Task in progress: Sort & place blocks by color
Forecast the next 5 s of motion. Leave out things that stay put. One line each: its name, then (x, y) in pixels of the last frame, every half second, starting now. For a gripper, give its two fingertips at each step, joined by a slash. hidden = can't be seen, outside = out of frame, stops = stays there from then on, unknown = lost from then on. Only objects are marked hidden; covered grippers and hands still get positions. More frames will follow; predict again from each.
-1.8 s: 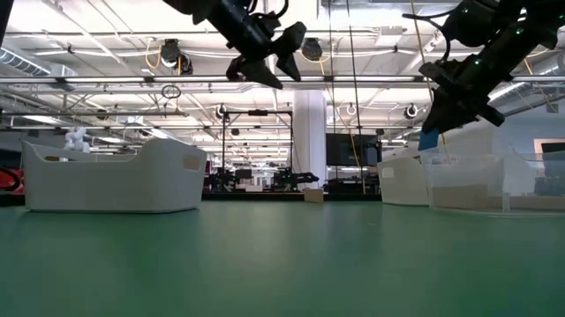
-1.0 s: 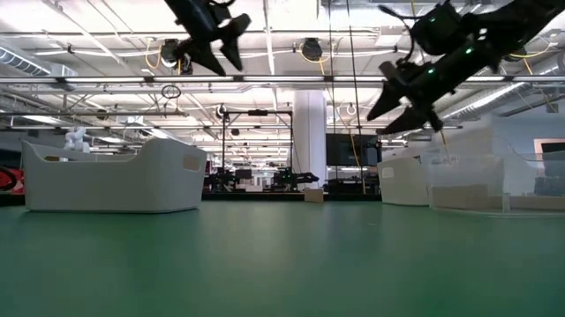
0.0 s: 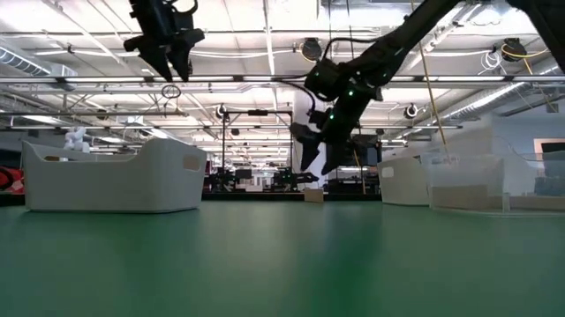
plain wooden block: (313, 195) (312, 195) (308, 176) (327, 95) (367, 47) (420, 22) (445, 22) (436, 65) (464, 114) (493, 164) (515, 171)
robot's left gripper: (173, 83)/(188, 82) (166, 86)/(180, 87) (164, 88)/(177, 88) (165, 65)/(179, 58) (170, 24)/(177, 3) (187, 20)/outside (171, 63)/(170, 30) (163, 90)/(163, 59) stops
robot's right gripper: (303, 170)/(321, 172) (302, 195)/(319, 197) (303, 181)/(306, 182) (321, 94)/(323, 95) (373, 44)/(373, 48) (421, 13)/(419, 19) outside (435, 76)/(435, 80) (477, 141)/(476, 143) (508, 168)/(507, 172) (510, 164)/(505, 175)

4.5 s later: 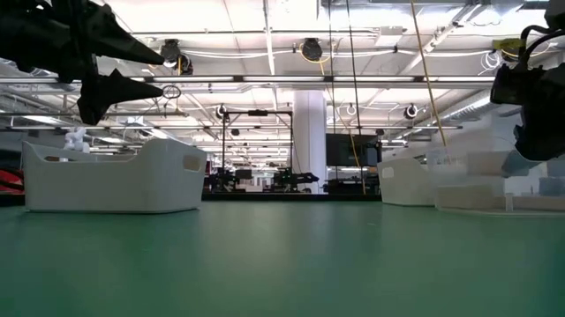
plain wooden block: (493, 164) (515, 171) (538, 178) stops
robot's left gripper: (163, 90)/(163, 59) (163, 90)/(163, 59) (163, 90)/(163, 59) (163, 82)/(161, 54) (162, 47)/(160, 15) (161, 51)/(163, 25) (142, 69)/(151, 50) (101, 48)/(108, 28) (84, 40)/(89, 19) stops
robot's right gripper: (508, 168)/(507, 172) (510, 164)/(505, 175) (478, 84)/(457, 118) outside/(422, 37) (423, 18)/(424, 47) (422, 20)/(424, 49) (422, 21)/(424, 49) (422, 20)/(424, 50) (422, 19)/(424, 50) (422, 19)/(424, 50) (424, 28)/(425, 48)

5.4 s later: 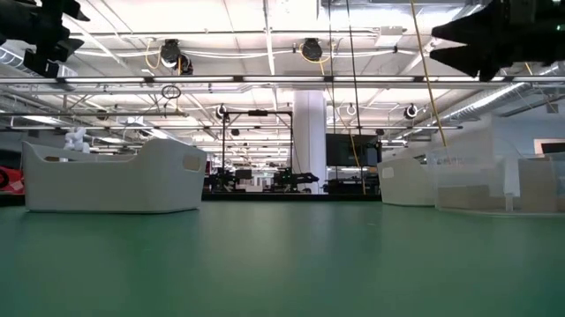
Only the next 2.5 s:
robot's right gripper: (433, 32)/(432, 52) (424, 39)/(421, 61) (419, 62)/(429, 80) stops

